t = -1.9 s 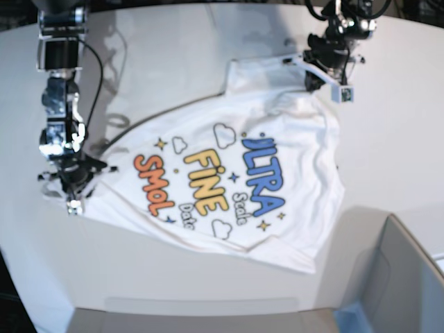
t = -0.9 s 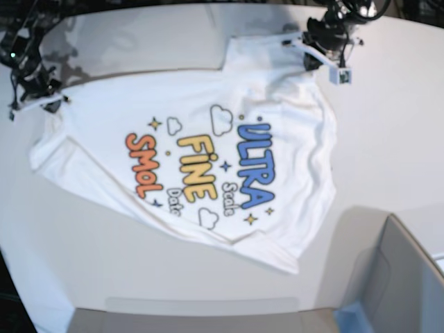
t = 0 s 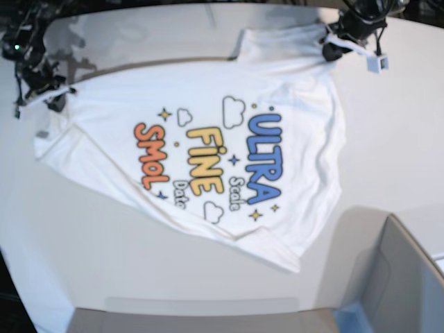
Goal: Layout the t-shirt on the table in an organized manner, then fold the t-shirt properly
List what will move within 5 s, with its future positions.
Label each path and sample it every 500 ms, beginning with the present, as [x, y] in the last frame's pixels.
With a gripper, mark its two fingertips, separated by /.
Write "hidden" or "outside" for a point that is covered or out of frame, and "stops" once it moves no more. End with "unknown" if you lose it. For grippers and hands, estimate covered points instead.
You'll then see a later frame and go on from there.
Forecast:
white printed t-shirt: [210, 137] [210, 148] [211, 141] [211, 134] [208, 133] [207, 133] [207, 133] [205, 134] [201, 136] [198, 139] [196, 141]
robot's left gripper: [321, 53]/[320, 54] [325, 88]/[324, 88] [328, 89]/[327, 90] [328, 84]/[327, 85] stops
robot's right gripper: [56, 109]/[55, 109] [59, 129]/[59, 128] [64, 105]/[63, 104] [68, 83]/[67, 82] [51, 79]/[36, 73] [69, 112]/[50, 117] [74, 115]/[56, 122] [75, 124]/[58, 132] [63, 147]/[63, 147] [47, 206]/[46, 206] [15, 201]/[15, 201]

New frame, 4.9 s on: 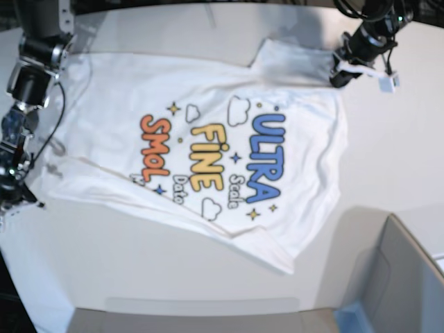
white printed t-shirt: [196, 141] [196, 141] [196, 141] [195, 142] [194, 145] [193, 149] [187, 156] [177, 161] stops
robot's left gripper: [327, 82]/[327, 82] [323, 81]/[323, 81] [323, 82]/[323, 82] [323, 81]/[323, 82] [323, 82]/[323, 83] [323, 82]/[323, 82] [323, 81]/[323, 81] [323, 81]/[323, 81] [322, 78]/[322, 78] stops
robot's right gripper: [10, 209]/[10, 209] [81, 168]/[67, 172] [65, 167]/[53, 174] [78, 161]/[66, 168] [70, 176]/[59, 182] [71, 192]/[70, 193] [40, 236]/[40, 236] [26, 243]/[13, 242] [29, 232]/[11, 226] [59, 166]/[41, 162] [45, 103]/[33, 94]

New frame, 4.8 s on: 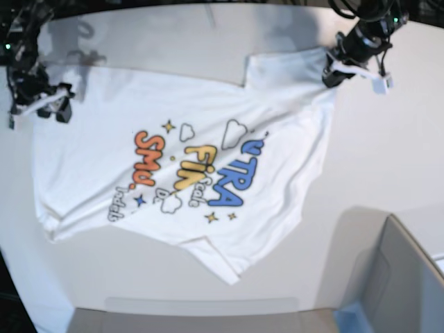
white printed t-shirt: [180, 160] [180, 160] [180, 160] [180, 160] [178, 162] [182, 163] [179, 173] [176, 182] [165, 184] [158, 179] [166, 187]
robot's left gripper: [321, 82]/[320, 82] [319, 81]/[318, 81] [319, 81]/[318, 81] [320, 82]/[319, 82] [308, 84]/[307, 84] [341, 98]/[341, 98] [320, 126]/[320, 127] [317, 165]/[316, 165] [296, 203]/[295, 203] stops
robot's right gripper: [60, 119]/[45, 113] [42, 75]/[34, 64] [45, 89]/[37, 78] [63, 87]/[61, 86] [56, 108]/[55, 108] [38, 123]/[38, 122] [41, 124]/[41, 124] [39, 148]/[39, 147] [30, 136]/[30, 135] [40, 108]/[39, 108] [20, 143]/[20, 143]

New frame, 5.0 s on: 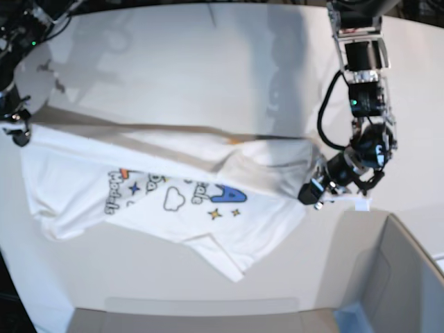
robot's left gripper: [297, 204]/[296, 204] [299, 201]/[299, 201] [291, 203]/[290, 204] [296, 210]/[291, 216] [313, 178]/[307, 183] [311, 176]/[305, 180] [310, 170]/[303, 176] [304, 153]/[300, 163] [304, 158]/[294, 165] [288, 139]/[275, 144] [294, 142]/[281, 148]
robot's right gripper: [20, 143]/[20, 143] [39, 166]/[39, 166] [35, 171]/[34, 171] [22, 194]/[10, 182] [25, 137]/[18, 124] [19, 147]/[16, 133] [26, 162]/[21, 148] stops

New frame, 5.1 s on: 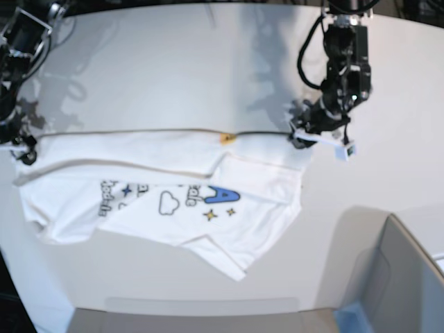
white printed t-shirt: [164, 189] [165, 189] [165, 189] [181, 212] [182, 189] [183, 168] [191, 154] stops
robot's left gripper: [298, 141]/[286, 147] [306, 145]/[294, 153] [293, 156]/[282, 163] [314, 199]/[312, 200] [323, 161]/[321, 162] [330, 118]/[328, 119] [333, 106]/[332, 107] [335, 104]/[326, 109] [331, 96]/[322, 101] [368, 101]/[361, 108] [291, 183]/[278, 189]
robot's right gripper: [29, 162]/[21, 150] [29, 162]/[21, 150] [25, 166]/[20, 158] [3, 199]/[2, 199] [12, 177]/[11, 176] [26, 141]/[26, 140] [38, 115]/[37, 115] [45, 113]/[37, 107] [46, 122]/[36, 116] [45, 134]/[35, 128] [51, 159]/[41, 153]

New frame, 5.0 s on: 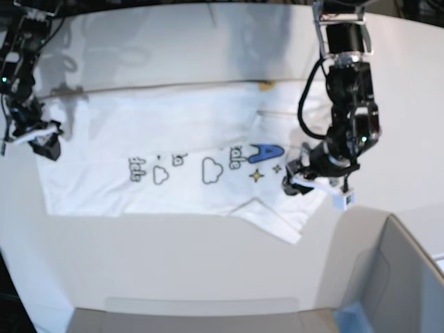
white printed t-shirt: [189, 153] [189, 153] [189, 153] [189, 153] [189, 153] [190, 151] [192, 150] [192, 150] [193, 150] [196, 149] [200, 149]
robot's left gripper: [291, 183]/[278, 189] [275, 208]/[262, 214] [254, 216]/[240, 221] [248, 208]/[234, 211] [233, 199]/[231, 199] [251, 204]/[250, 205] [256, 207]/[255, 207] [256, 202]/[254, 203] [255, 203]/[254, 204] [255, 203]/[254, 203] [252, 209]/[251, 210]
robot's right gripper: [51, 159]/[41, 153] [76, 165]/[65, 161] [88, 167]/[75, 165] [87, 167]/[74, 164] [87, 168]/[74, 165] [40, 197]/[29, 192] [27, 204]/[16, 200] [42, 210]/[31, 206] [57, 200]/[46, 196] [56, 196]/[55, 196] [68, 194]/[67, 194]

